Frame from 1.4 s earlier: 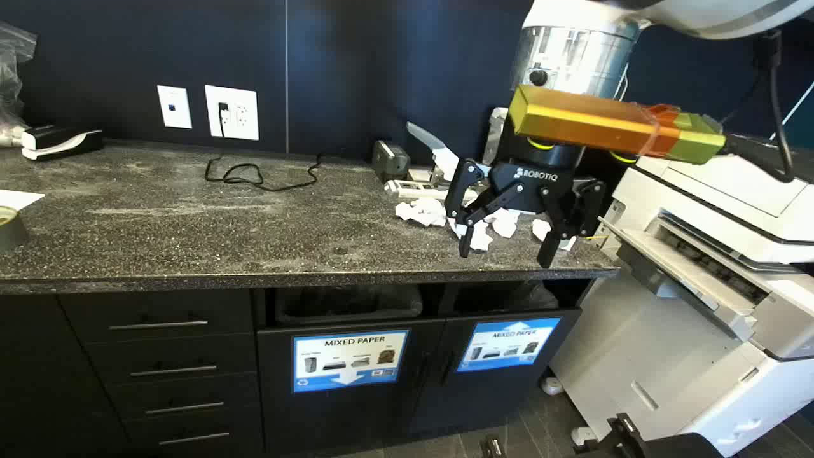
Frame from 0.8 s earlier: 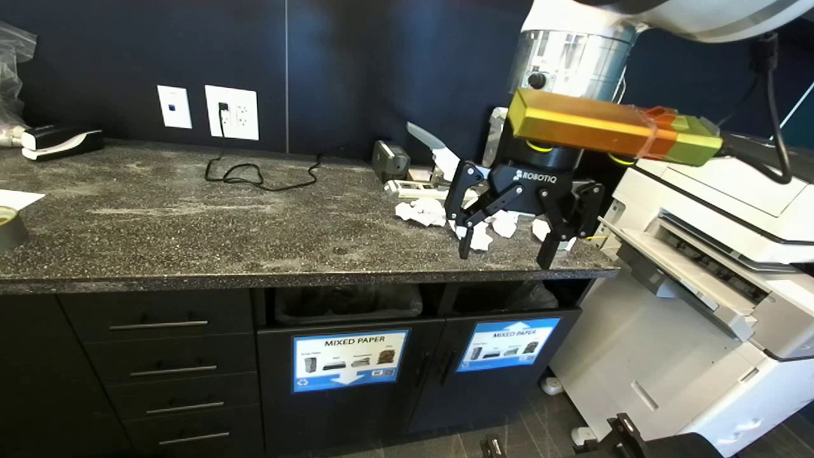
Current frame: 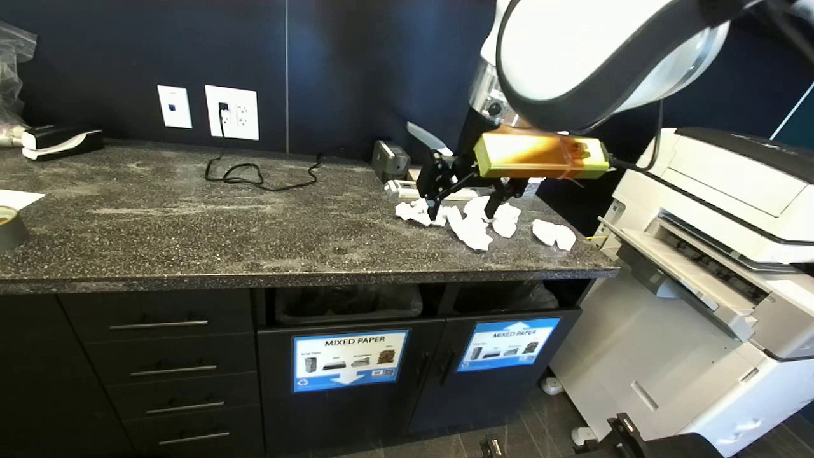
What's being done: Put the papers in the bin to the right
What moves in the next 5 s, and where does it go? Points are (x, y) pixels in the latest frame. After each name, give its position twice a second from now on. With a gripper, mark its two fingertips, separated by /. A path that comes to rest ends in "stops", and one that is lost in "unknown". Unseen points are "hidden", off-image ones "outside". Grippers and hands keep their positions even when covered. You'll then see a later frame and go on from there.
gripper: (485, 212)/(433, 215) (470, 206)/(431, 209) (449, 192)/(415, 190) (430, 179)/(398, 180) (427, 193)/(399, 200) (439, 191)/(414, 201) (437, 201)/(415, 212) (434, 213)/(415, 222) (428, 214)/(420, 217) (418, 220)/(415, 221) (413, 230)/(410, 232)

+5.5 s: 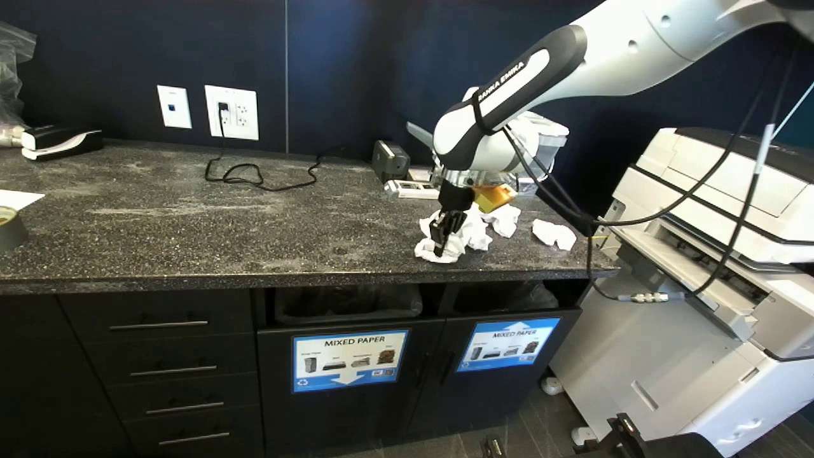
crumpled white paper: (440, 242) (477, 260) (501, 282) (514, 300) (505, 306) (499, 307) (495, 301) (490, 304) (487, 298) (483, 298) hidden
gripper: (442, 253)/(439, 254) (482, 269)/(479, 271) (507, 293)/(503, 295) (510, 317)/(505, 318) (498, 328)/(494, 328) (493, 317)/(489, 317) (484, 298)/(480, 297) (483, 304)/(479, 303) (479, 292)/(475, 292) (472, 291)/(468, 290) (481, 291)/(462, 291)

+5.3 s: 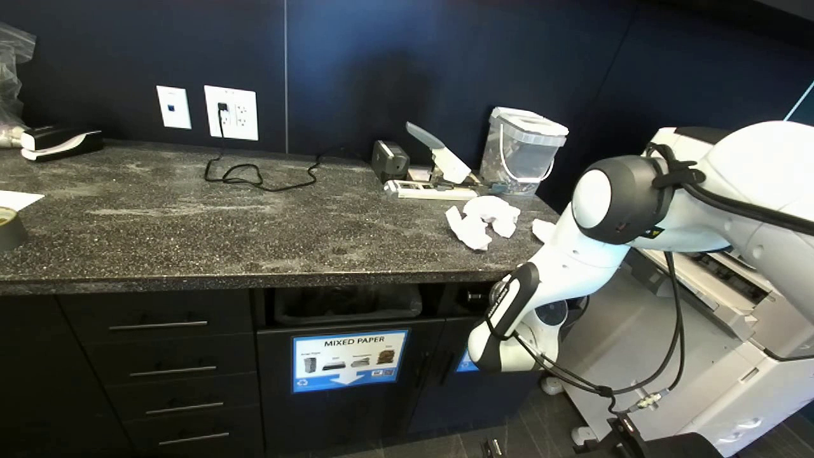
gripper: (489, 292)/(462, 293) (485, 292)/(458, 297) (492, 292)/(464, 300) (513, 293)/(486, 305) (531, 281)/(507, 298) (541, 225)/(517, 242) (508, 212)/(481, 223) (497, 214)/(472, 223) (489, 224)/(466, 233) (488, 228)/(466, 237) (484, 232)/(467, 239)

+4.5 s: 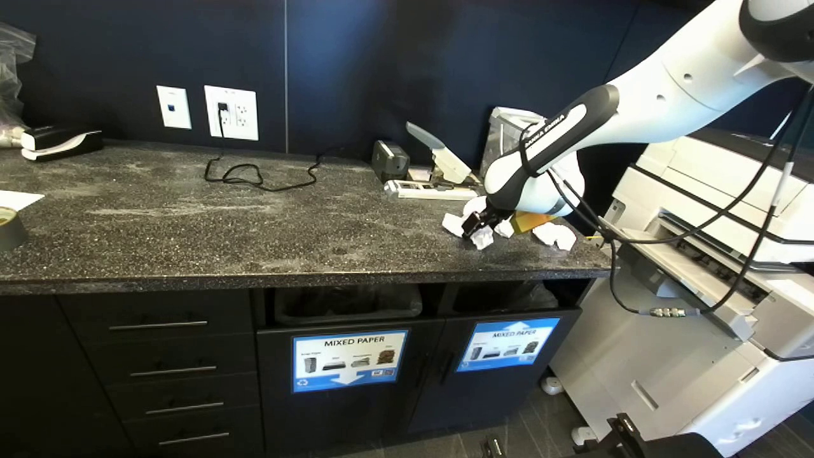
crumpled white paper: (468, 230) (469, 230) (471, 230) (485, 236) (491, 255) (497, 275) (502, 295) (496, 297) (489, 299) stops
gripper: (488, 228)/(466, 238) (483, 232)/(467, 239) (478, 235)/(471, 238) (488, 245)/(485, 247) (511, 263)/(508, 266) (515, 289)/(512, 291) (505, 304)/(501, 305) (498, 317)/(494, 317) (487, 308)/(483, 308) stops

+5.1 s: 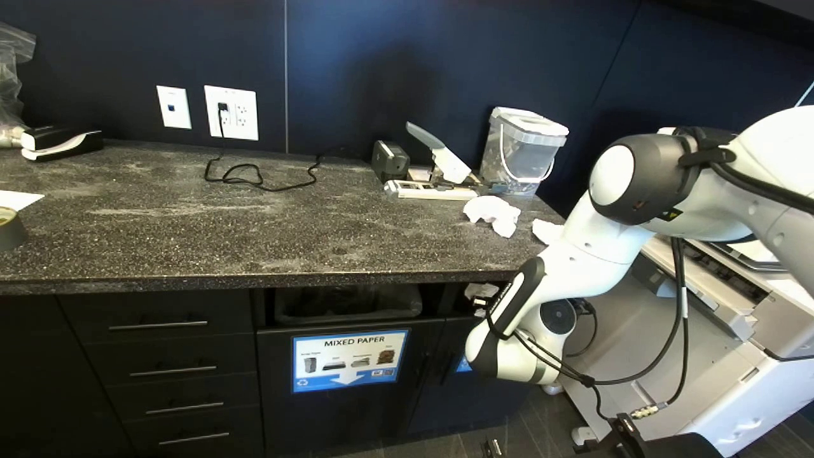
gripper: (484, 303)/(480, 303) (481, 293)/(477, 292) (476, 293)/(472, 292) (480, 294)/(464, 291) (489, 295)/(461, 291) (495, 291)/(467, 290) (501, 302)/(473, 305) (526, 302)/(497, 310) (554, 257)/(524, 268) (546, 204)/(515, 209) (535, 196)/(504, 195)

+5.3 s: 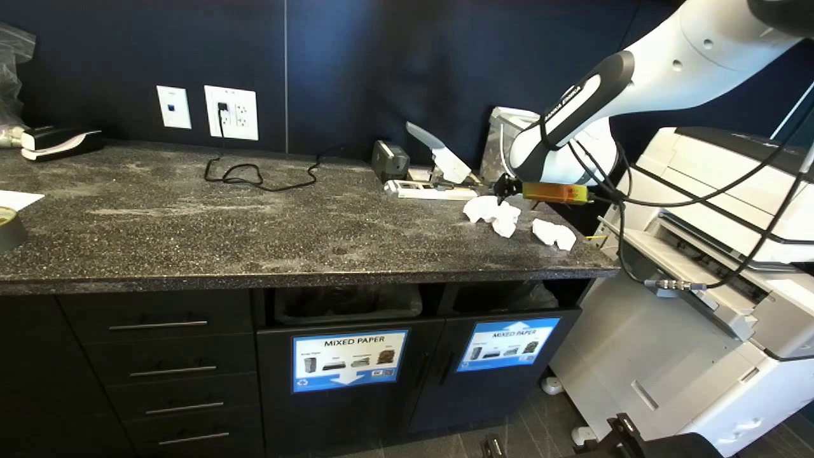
crumpled white paper: (492, 214) (492, 214) (494, 214) (495, 214) (492, 214) (491, 220) (497, 237) (503, 265) (502, 290) (492, 312) (487, 317)
gripper: (530, 206)/(500, 203) (523, 215)/(494, 209) (521, 221)/(492, 215) (514, 222)/(493, 217) (503, 221)/(497, 220) (495, 224)/(491, 224) (505, 240)/(501, 241) (515, 264)/(511, 265) (509, 307)/(506, 308) (499, 319)/(495, 320) (498, 325)/(493, 325)

